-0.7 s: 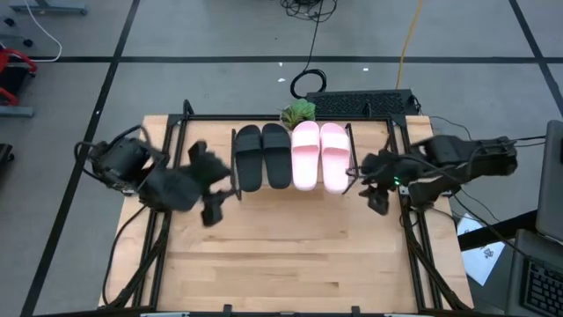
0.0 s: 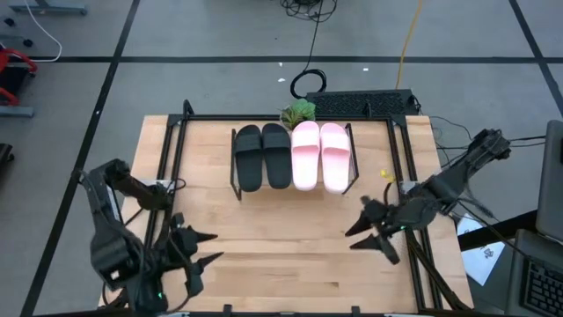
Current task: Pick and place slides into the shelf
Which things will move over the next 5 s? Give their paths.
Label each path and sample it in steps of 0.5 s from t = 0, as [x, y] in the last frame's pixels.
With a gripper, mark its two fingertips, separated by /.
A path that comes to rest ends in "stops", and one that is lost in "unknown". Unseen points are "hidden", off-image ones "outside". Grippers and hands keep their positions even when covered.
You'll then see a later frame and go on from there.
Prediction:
robot's left gripper: [219, 235]/[224, 251] [219, 231]/[225, 246] [206, 204]/[212, 216] [214, 195]/[217, 208] [226, 183]/[228, 195] [207, 180]/[207, 192] [211, 190]/[211, 201] [213, 189]/[214, 200] [216, 188]/[217, 199] stops
robot's right gripper: [351, 247]/[347, 236] [334, 238]/[328, 227] [345, 212]/[339, 201] [359, 202]/[354, 192] [370, 207]/[363, 197] [371, 209]/[365, 200] [367, 211]/[361, 202] [364, 213]/[359, 204] stops

